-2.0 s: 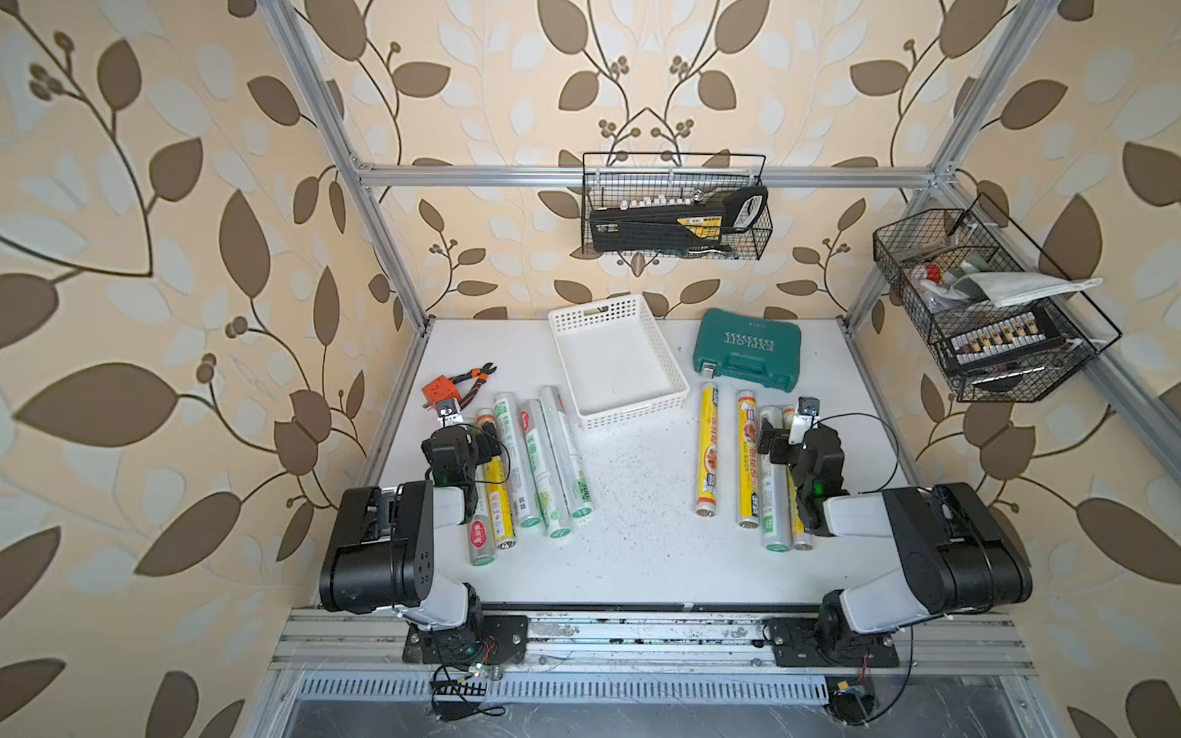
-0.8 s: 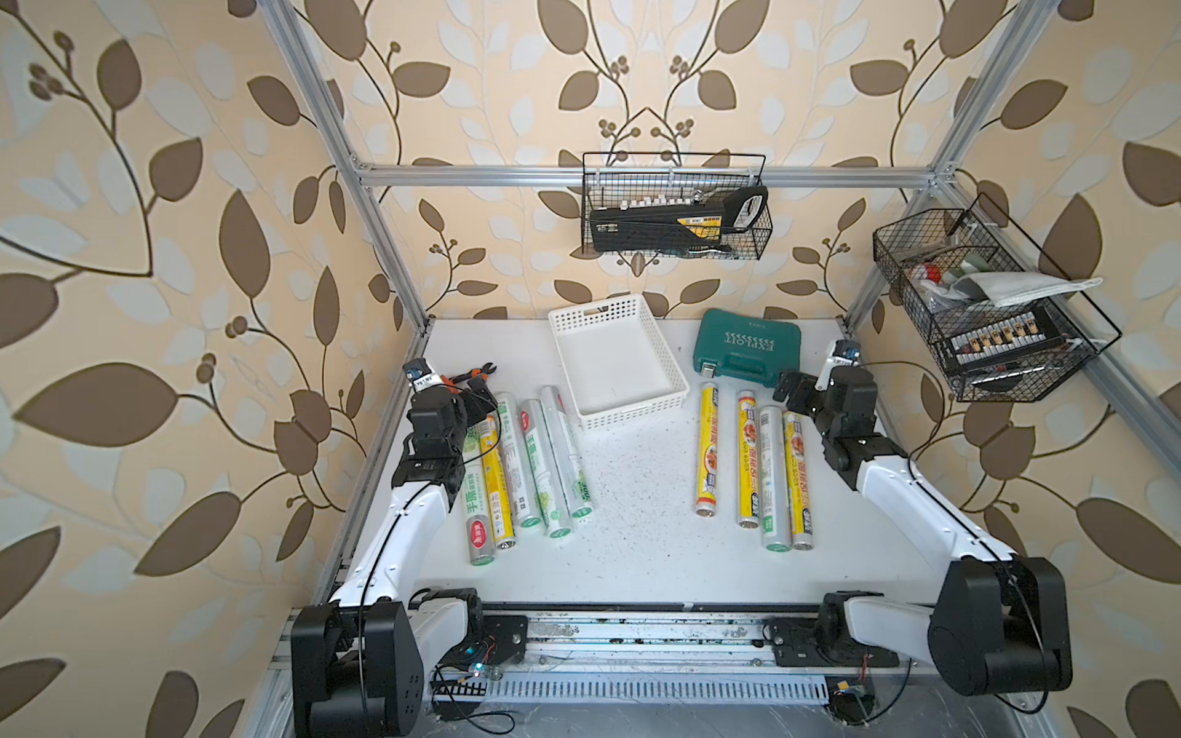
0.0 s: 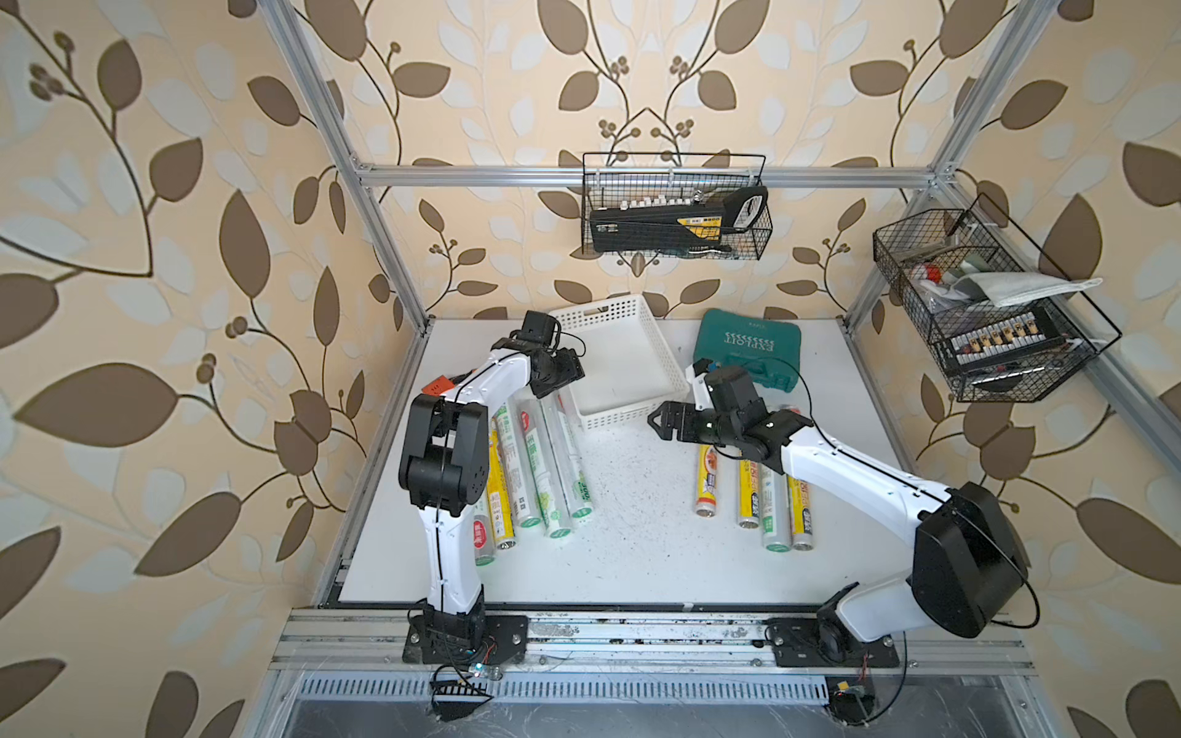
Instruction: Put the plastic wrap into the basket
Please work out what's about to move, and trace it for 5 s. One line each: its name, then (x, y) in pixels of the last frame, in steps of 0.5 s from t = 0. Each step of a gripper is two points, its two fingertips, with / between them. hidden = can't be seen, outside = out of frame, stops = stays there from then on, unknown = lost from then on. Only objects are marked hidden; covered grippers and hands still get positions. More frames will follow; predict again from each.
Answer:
white plastic basket: (616, 360) (616, 360) (616, 368) (637, 391) (649, 426) (646, 445) stops
robot's left gripper: (556, 385)/(582, 371) (566, 380)/(574, 376) (569, 384)/(572, 383) (584, 408)/(587, 407) (588, 448)/(591, 447) (583, 465)/(587, 464) (575, 466)/(593, 462) (546, 450)/(577, 445) (509, 456)/(548, 449) stops
robot's right gripper: (650, 419)/(686, 423) (653, 417)/(687, 421) (655, 415)/(690, 419) (689, 400)/(723, 408) (708, 409)/(740, 419) (713, 429)/(740, 435) (710, 441)/(733, 446) stops

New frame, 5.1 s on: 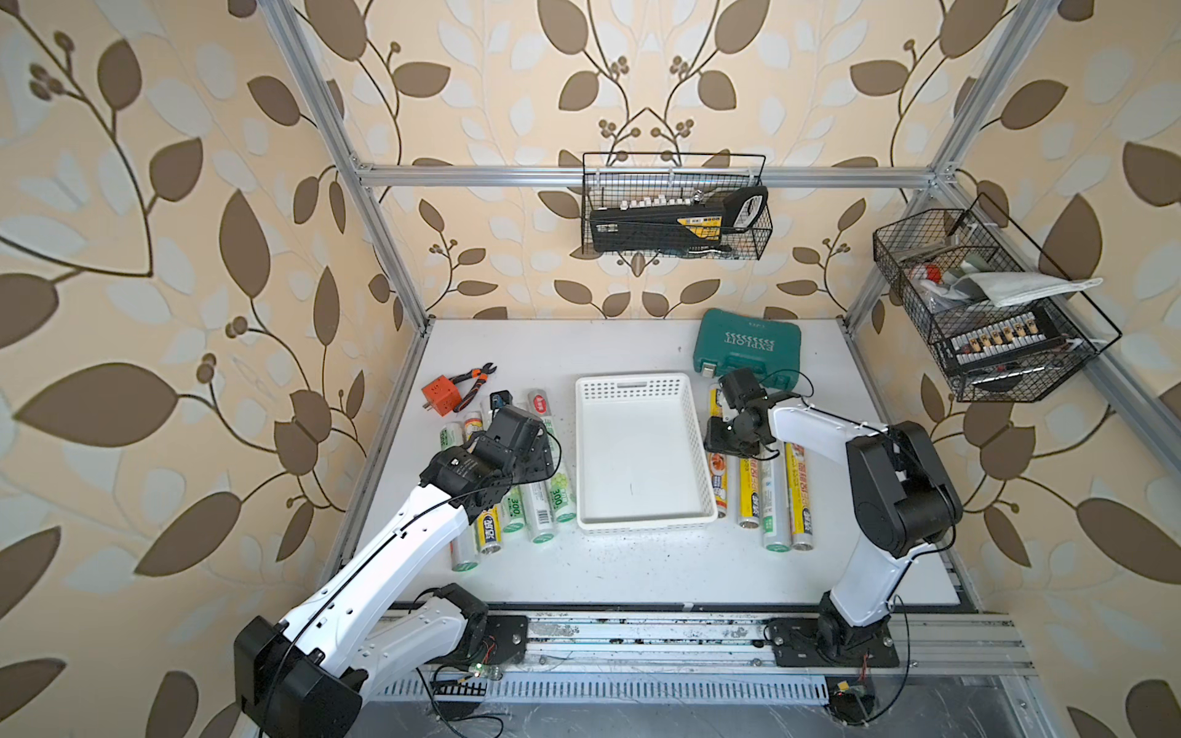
yellow plastic wrap roll: (716, 450) (723, 448) (720, 432) (686, 441) (678, 451) stops
robot's left gripper: (505, 459)/(545, 452) (501, 462)/(542, 454) (486, 464)/(537, 452) (473, 468)/(527, 455) (471, 471)/(525, 458) (471, 471)/(524, 458) (473, 471)/(526, 458) (473, 472)/(526, 459) (481, 472)/(533, 460) (501, 469)/(551, 456) (519, 462)/(559, 450)
robot's right gripper: (705, 446)/(725, 449) (714, 444)/(730, 447) (710, 427)/(726, 428) (668, 430)/(684, 431) (666, 450)/(682, 450) (669, 442)/(686, 443) (665, 442)/(682, 442) (662, 445)/(684, 444) (654, 442)/(673, 443) (649, 444)/(668, 445) (674, 441)/(693, 443)

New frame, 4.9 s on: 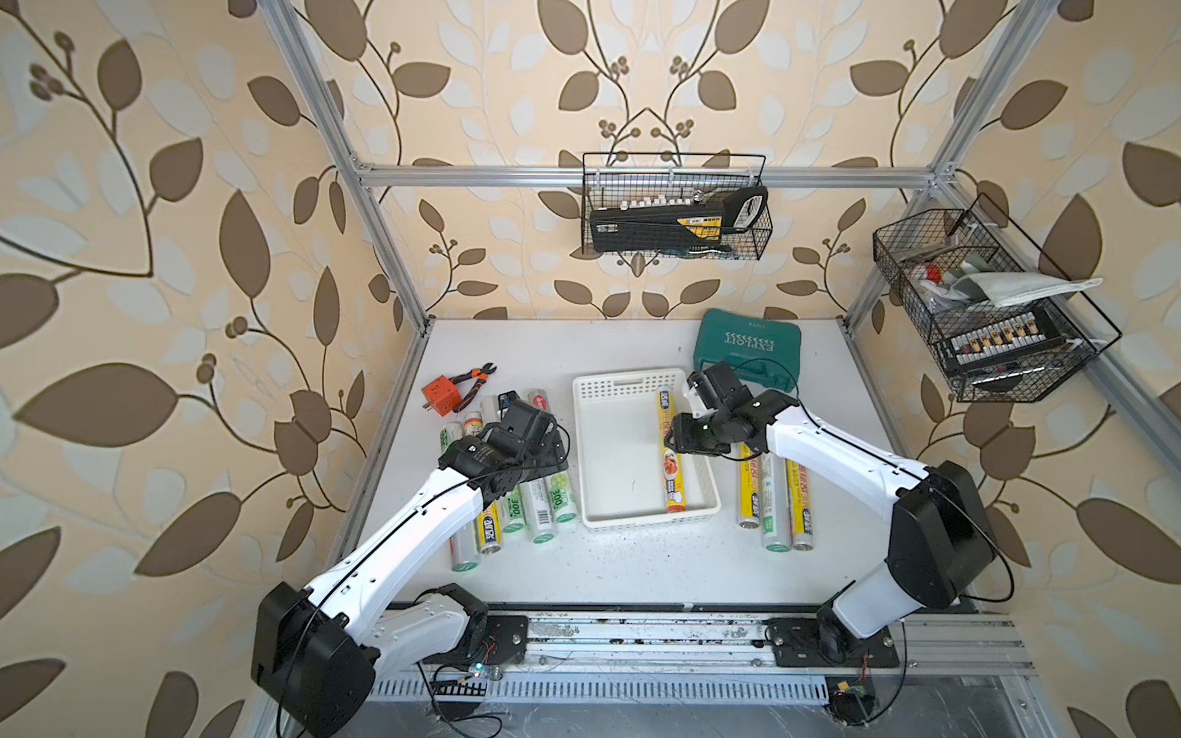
green and white plastic wrap roll: (552, 454) (552, 454) (552, 454) (555, 454) (559, 452) (561, 447) (555, 432) (563, 416) (593, 413) (621, 428) (640, 446)
robot's left gripper: (517, 463)/(558, 450) (527, 461)/(560, 449) (536, 457)/(565, 445) (542, 460)/(568, 449) (547, 459)/(571, 450) (551, 457)/(571, 450) (542, 435)/(564, 429) (548, 414)/(571, 408) (585, 415)/(609, 411) (614, 430)/(636, 427) (629, 441)/(651, 438)
robot's right gripper: (666, 442)/(686, 444) (698, 441)/(718, 446) (698, 441)/(714, 445) (694, 444)/(709, 448) (693, 447)/(707, 451) (691, 448)/(705, 452) (689, 449)/(703, 453) (683, 455)/(697, 458) (685, 454)/(699, 457) (715, 436)/(730, 442) (724, 437)/(739, 443)

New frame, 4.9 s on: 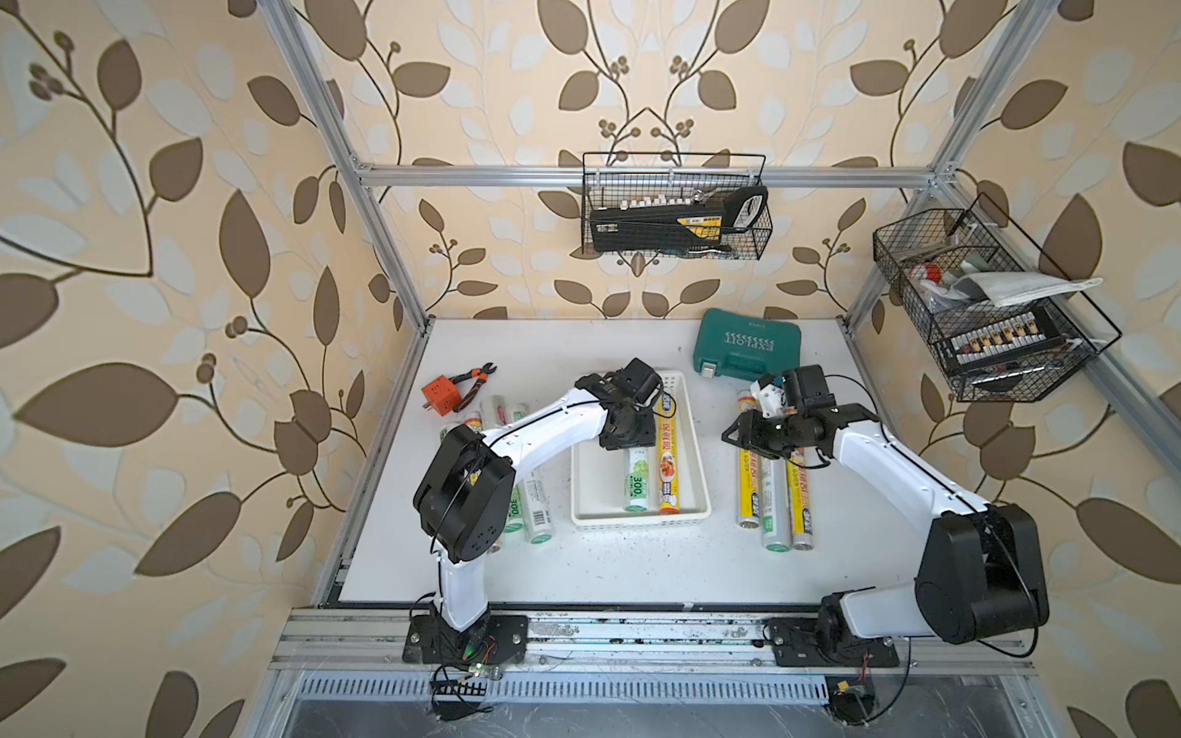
robot's left gripper: (627, 440)/(650, 437) (632, 446)/(655, 443) (632, 452)/(654, 449) (637, 454)/(658, 452) (642, 455)/(663, 452) (643, 455)/(668, 451) (646, 452)/(671, 448) (631, 427)/(664, 421) (556, 425)/(607, 419) (516, 439)/(569, 432) (515, 443)/(568, 436)
robot's right gripper: (723, 437)/(739, 443) (725, 438)/(740, 444) (725, 441)/(740, 447) (722, 441)/(737, 448) (721, 442)/(736, 449) (721, 442)/(736, 449) (722, 442)/(737, 449) (730, 445)/(747, 452) (732, 447)/(753, 455) (730, 458)/(755, 465) (729, 461)/(756, 466)

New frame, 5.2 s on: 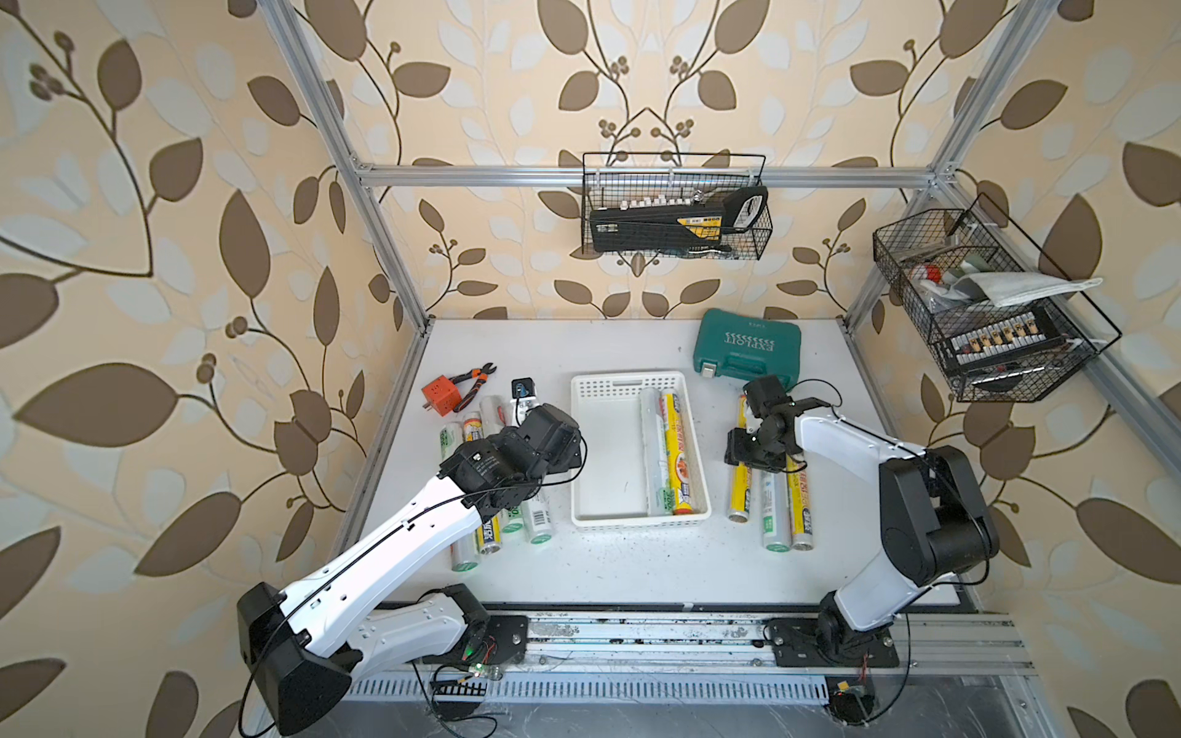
yellow plastic wrap roll: (742, 456) (739, 454) (739, 453) (740, 451) (744, 443) (710, 430) (662, 435) (635, 445) stops
robot's left gripper: (515, 443)/(568, 436) (520, 443)/(573, 437) (521, 445)/(573, 439) (521, 446)/(572, 440) (518, 449)/(570, 442) (507, 452)/(560, 442) (502, 456)/(555, 444) (501, 458)/(554, 446) stops
robot's right gripper: (726, 460)/(753, 464) (724, 454)/(750, 459) (724, 454)/(747, 458) (728, 454)/(746, 457) (734, 443)/(751, 445) (698, 432)/(714, 434) (650, 433)/(667, 436) (623, 442)/(640, 444) (620, 448)/(637, 450) stops

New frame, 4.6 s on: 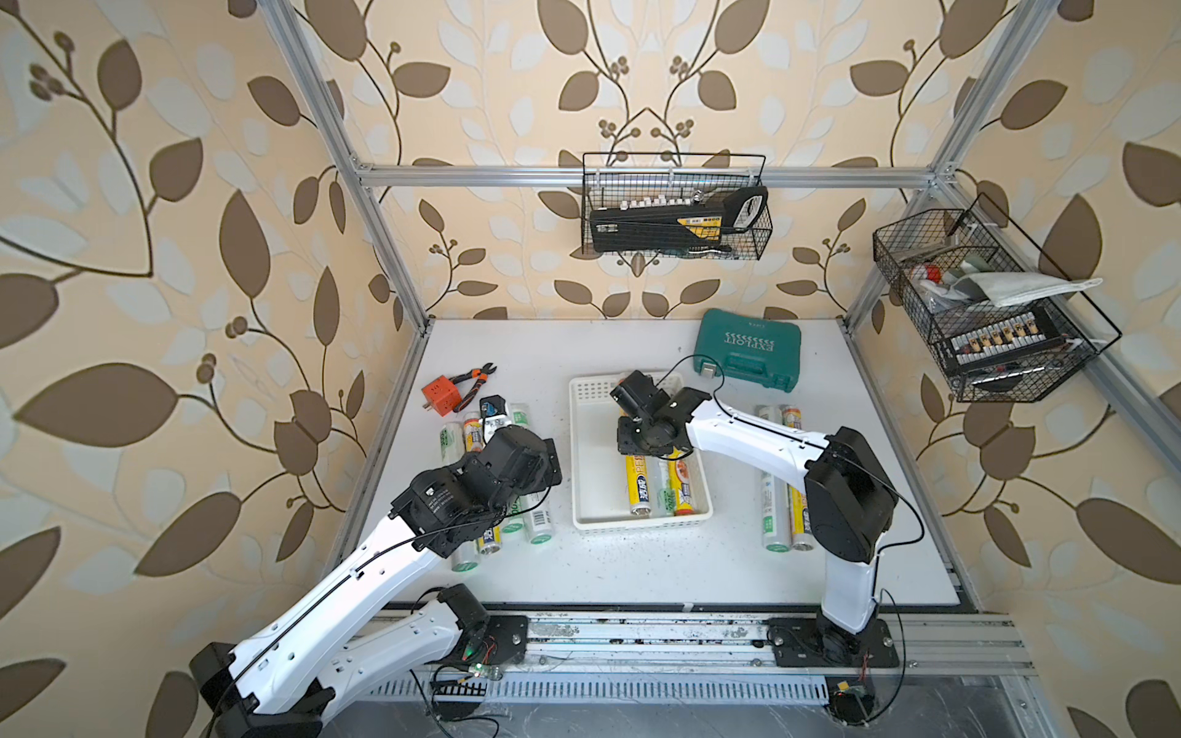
robot's left gripper: (497, 461)/(551, 450) (497, 465)/(550, 454) (499, 465)/(552, 455) (499, 465)/(552, 455) (501, 466)/(553, 456) (512, 469)/(563, 461) (509, 478)/(555, 462) (517, 482)/(561, 466) (521, 478)/(561, 463) (529, 474)/(562, 461) (537, 474)/(564, 463)
robot's right gripper: (623, 443)/(640, 444) (625, 452)/(642, 452) (623, 455)/(643, 453) (620, 452)/(644, 450) (620, 432)/(648, 429) (653, 420)/(686, 417) (701, 428)/(733, 431) (712, 426)/(744, 431) stops

